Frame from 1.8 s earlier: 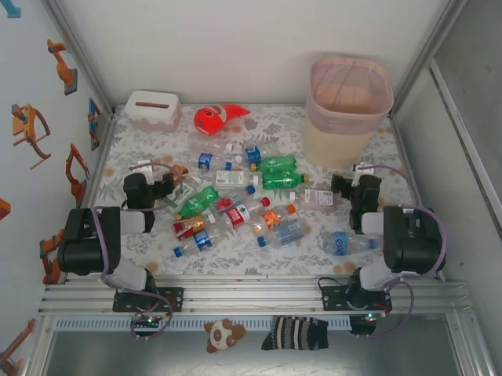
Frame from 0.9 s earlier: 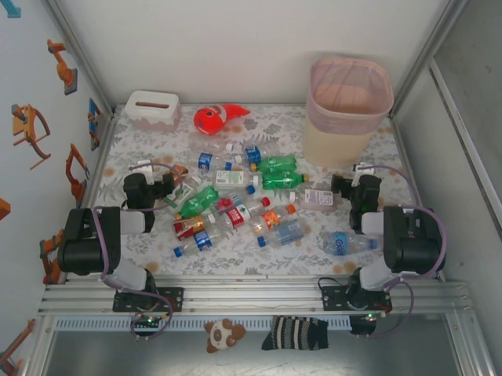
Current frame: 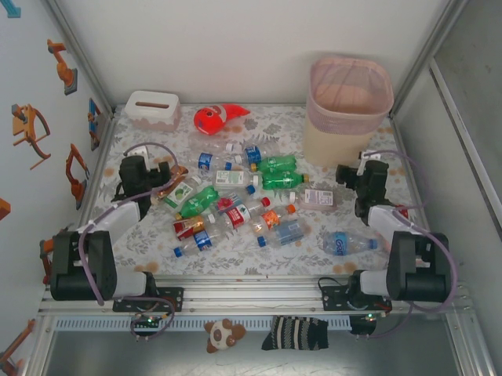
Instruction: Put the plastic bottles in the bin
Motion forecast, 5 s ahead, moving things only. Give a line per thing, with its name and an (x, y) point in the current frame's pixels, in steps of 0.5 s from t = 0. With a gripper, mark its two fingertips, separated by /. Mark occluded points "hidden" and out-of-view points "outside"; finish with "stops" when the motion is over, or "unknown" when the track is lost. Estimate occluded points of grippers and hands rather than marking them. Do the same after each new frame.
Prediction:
brown coffee bottle: (169, 183) (169, 183) (169, 183) (168, 182) (162, 179) (168, 167) (173, 156) (188, 141) (213, 133) (230, 141) (230, 143)
robot's left gripper: (134, 168)/(161, 165) (152, 170)/(180, 168) (160, 172)/(182, 175) (158, 176)/(179, 179) (154, 179)/(173, 179) (157, 184)/(172, 183) (159, 172)/(172, 172) (189, 142)/(199, 145) (219, 134)/(224, 144) (236, 145)/(237, 160) (237, 148)/(237, 164)
robot's right gripper: (344, 166)/(370, 170) (341, 178)/(364, 185) (339, 185)/(362, 193) (339, 187)/(361, 194) (338, 185)/(361, 193) (338, 185)/(359, 193) (329, 168)/(350, 174) (283, 147)/(300, 144) (243, 141)/(254, 126) (222, 146)/(227, 125) (220, 149)/(225, 131)

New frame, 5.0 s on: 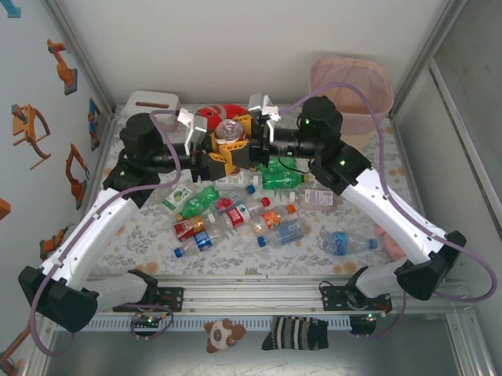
brown coffee bottle: (230, 143) (283, 107) (326, 80) (327, 93) hidden hidden hidden hidden hidden hidden hidden
clear square bottle with green label: (180, 194) (180, 194) (180, 194) (180, 194) (180, 194) (180, 194) (180, 194) (180, 194) (180, 194) (177, 193) (172, 187)
robot's left gripper: (237, 148)/(237, 164) (223, 137)/(232, 160) (214, 150)/(228, 164) (209, 147)/(224, 160) (208, 150)/(223, 161) (200, 163)/(217, 172) (179, 181)/(196, 188) (168, 195)/(186, 203) (163, 199)/(182, 206) (164, 203)/(182, 207) (164, 204)/(180, 206)
robot's right gripper: (220, 149)/(225, 131) (262, 109)/(274, 97) (324, 57)/(341, 59) (319, 75)/(334, 78) (311, 112)/(326, 115) (313, 107)/(333, 110) (326, 87)/(349, 90) (332, 94)/(356, 97) (330, 101)/(353, 105) (329, 103)/(351, 107) (324, 106)/(346, 110)

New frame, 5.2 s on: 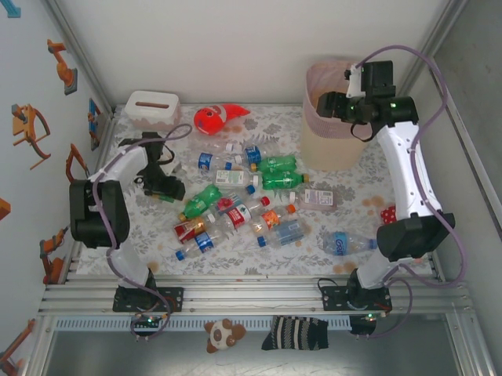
clear square bottle with green label: (170, 183) (188, 144) (222, 134) (228, 136) (227, 142) (228, 140) (239, 125) (268, 112) (305, 105) (335, 100) hidden
robot's left gripper: (164, 197)/(179, 200) (184, 155)/(196, 160) (227, 135)/(231, 150) (241, 147)/(239, 168) (242, 151)/(239, 172) (242, 148)/(239, 169) (233, 141)/(235, 169) (207, 136)/(222, 155) (204, 139)/(221, 155) (208, 146)/(225, 159) (206, 154)/(223, 166)
robot's right gripper: (321, 107)/(342, 110) (292, 108)/(309, 107) (254, 129)/(259, 109) (242, 150)/(240, 120) (234, 149)/(237, 120) (234, 156)/(235, 131) (236, 148)/(240, 127) (292, 74)/(309, 66) (330, 73)/(347, 76) (327, 108)/(342, 109) (323, 124)/(343, 124)

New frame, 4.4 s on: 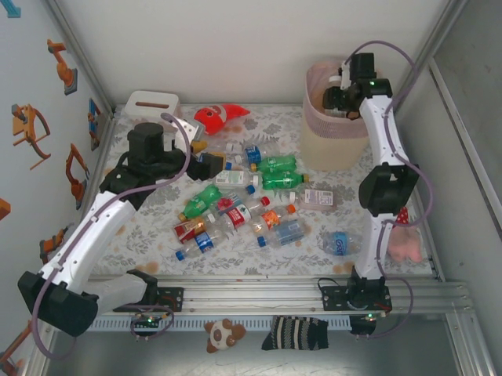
green soda bottle with yellow cap: (201, 202) (201, 202) (201, 202) (201, 202) (201, 202) (201, 202) (200, 202) (200, 192) (202, 169) (209, 149) (224, 135)
robot's left gripper: (208, 144)/(224, 158) (207, 152)/(224, 164) (204, 162)/(221, 172) (193, 174)/(209, 184) (184, 191)/(199, 200) (188, 203)/(203, 213) (189, 207)/(202, 214) (187, 205)/(199, 211) (187, 184)/(199, 190) (206, 148)/(217, 155) (233, 138)/(238, 150)
robot's right gripper: (328, 102)/(344, 103) (324, 124)/(342, 124) (324, 119)/(346, 119) (335, 94)/(359, 95) (340, 92)/(365, 95) (337, 102)/(362, 105) (335, 104)/(359, 106) (330, 106)/(355, 108) (322, 107)/(345, 109) (282, 114)/(299, 110) (247, 132)/(255, 114)

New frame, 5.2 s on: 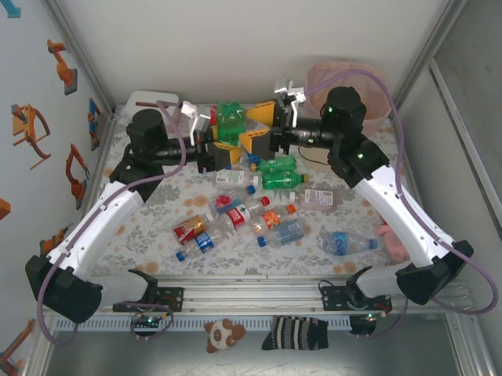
green soda bottle with yellow cap: (231, 129) (235, 132) (242, 130) (270, 111) (325, 76) (350, 89) (349, 108) hidden hidden hidden hidden
robot's left gripper: (237, 139)/(240, 153) (244, 144)/(245, 159) (244, 144)/(246, 159) (229, 137)/(238, 157) (215, 146)/(229, 160) (210, 149)/(225, 162) (208, 158)/(223, 169) (204, 171)/(219, 181) (200, 182)/(214, 192) (191, 200)/(206, 211) (185, 217)/(198, 232)
robot's right gripper: (241, 137)/(247, 116) (230, 134)/(237, 113) (231, 131)/(238, 115) (256, 101)/(269, 90) (318, 56)/(336, 54) (346, 70)/(364, 71) (338, 101)/(354, 102) (332, 120)/(351, 121) (332, 118)/(354, 119) (340, 96)/(365, 98) (348, 88)/(375, 90)

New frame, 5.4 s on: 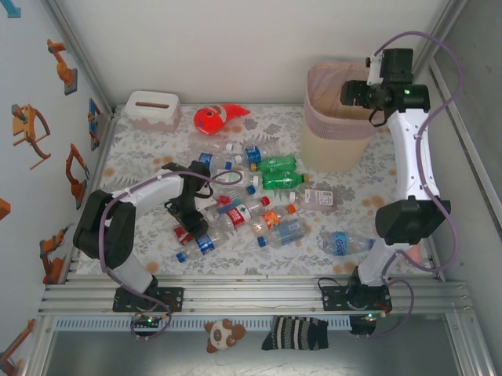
bottle with red and gold label: (192, 226) (184, 217) (181, 215) (180, 216) (184, 200) (198, 165) (218, 144) (234, 135) (237, 135) (239, 133) (264, 103)
robot's left gripper: (184, 220)/(197, 235) (177, 218)/(190, 229) (169, 213)/(186, 223) (165, 220)/(181, 230) (170, 216)/(184, 223) (193, 171)/(205, 178) (224, 144)/(230, 157) (242, 143)/(242, 162) (245, 142)/(245, 161) (242, 136)/(244, 163) (227, 137)/(237, 162)
robot's right gripper: (347, 94)/(373, 96) (348, 94)/(375, 96) (348, 96)/(375, 98) (347, 98)/(373, 100) (345, 102)/(371, 105) (311, 108)/(332, 106) (261, 127)/(273, 112) (240, 144)/(244, 117) (234, 146)/(234, 126) (234, 143)/(235, 127) (259, 106)/(267, 94)

